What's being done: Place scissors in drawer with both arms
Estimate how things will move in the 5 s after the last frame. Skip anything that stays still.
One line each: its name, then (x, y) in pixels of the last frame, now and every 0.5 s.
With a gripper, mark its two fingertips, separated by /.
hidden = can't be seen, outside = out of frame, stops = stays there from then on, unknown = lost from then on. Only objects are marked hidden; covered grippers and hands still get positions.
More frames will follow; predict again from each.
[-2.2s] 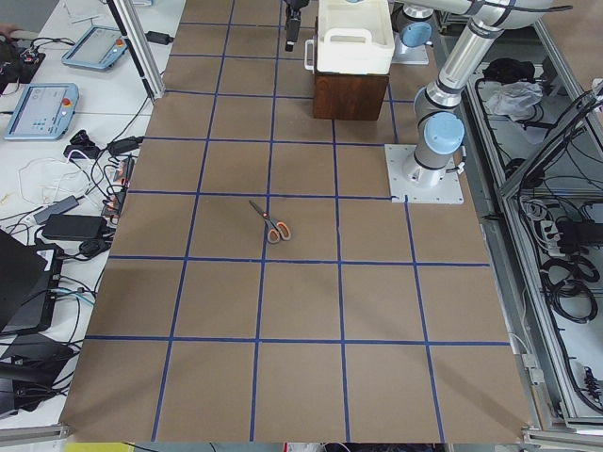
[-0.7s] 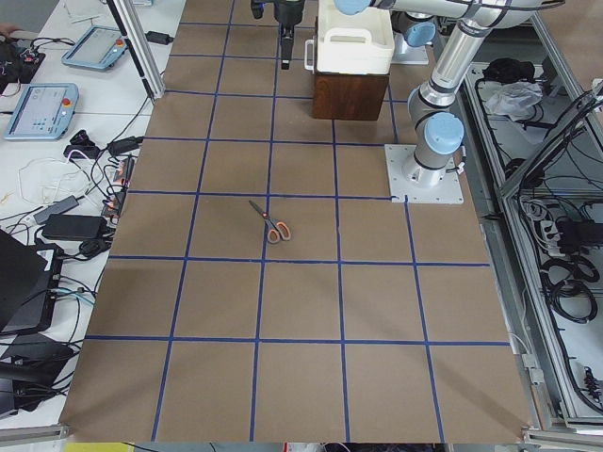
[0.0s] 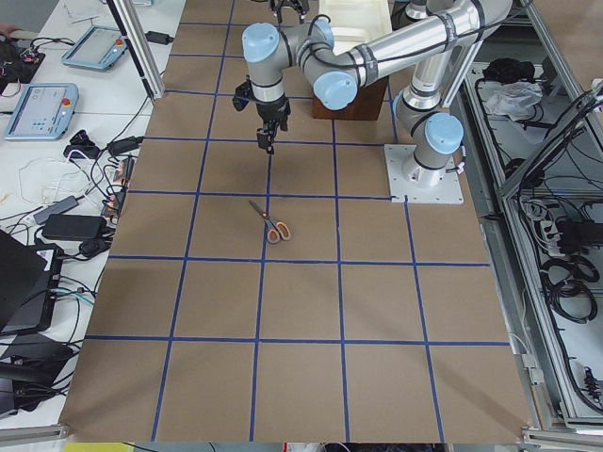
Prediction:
orange-handled scissors: (271, 223) (271, 223) (271, 223) (271, 223) (271, 223) (271, 223) (270, 222) (268, 220) (265, 218) (261, 208) (257, 196)
wooden drawer with white handle: (336, 62) (336, 62) (336, 62) (336, 62) (336, 62) (336, 62) (334, 62) (330, 62) (326, 62) (319, 62) (311, 62)
robot's left gripper: (271, 166)/(284, 145) (263, 202)/(279, 182) (260, 223)/(275, 204) (261, 227)/(278, 210) (261, 230)/(279, 213) (261, 230)/(276, 216) (265, 227)/(274, 220) (266, 226)/(272, 220) (260, 221)/(267, 216) (252, 211)/(260, 206) (250, 196)/(258, 192)
robot's right gripper: (302, 33)/(282, 32) (302, 44)/(281, 49) (305, 52)/(284, 59) (307, 52)/(287, 60) (310, 53)/(290, 61) (310, 57)/(292, 64) (309, 59)/(296, 65) (306, 59)/(296, 63) (300, 58)/(293, 60) (290, 58)/(282, 60) (282, 58)/(275, 60)

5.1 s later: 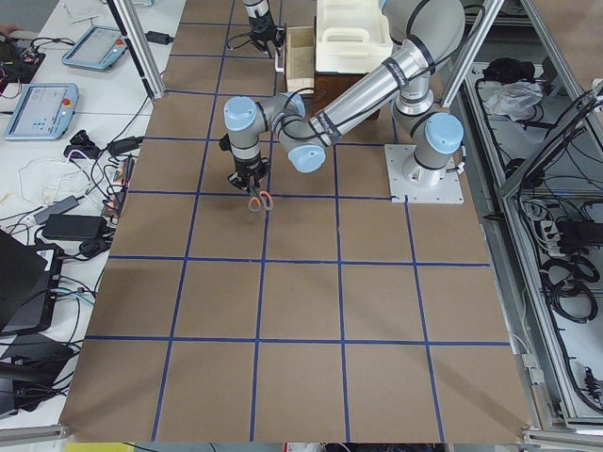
orange-handled scissors: (256, 194) (255, 173) (254, 154) (257, 135) (259, 116) (268, 92) (276, 75) (283, 64) (287, 62) stops
wooden drawer with white handle: (309, 62) (302, 62) (297, 62) (293, 63) stops
robot's left gripper: (249, 193)/(257, 188) (248, 174)/(256, 170) (245, 151)/(254, 147) (245, 128)/(254, 125) (253, 110)/(262, 107) (262, 92)/(271, 89) (271, 78)/(279, 75) (283, 59)/(291, 58) (288, 58)/(296, 57) stops
robot's right gripper: (281, 59)/(274, 61) (273, 59)/(266, 60) (267, 60)/(260, 62) (262, 61)/(255, 62) (261, 61)/(254, 63) (262, 46)/(247, 47) (270, 1)/outside outside outside outside outside

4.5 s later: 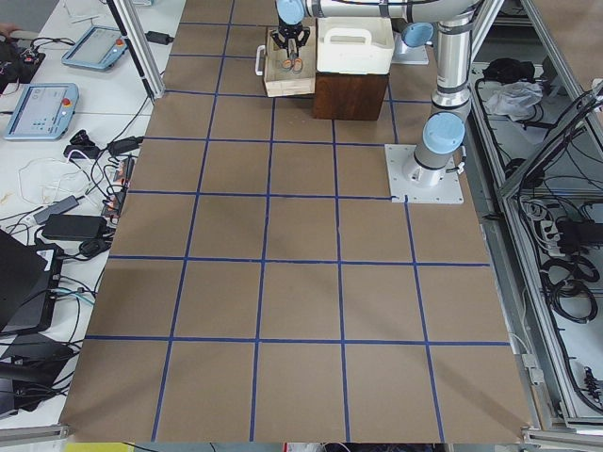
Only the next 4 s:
robot's left gripper: (290, 59)/(297, 58) (288, 61)/(296, 61) (289, 63)/(296, 62) (287, 59)/(298, 58) (278, 49)/(294, 47) (268, 62)/(287, 53) (270, 70)/(284, 54) (284, 69)/(287, 51) (294, 67)/(292, 47)

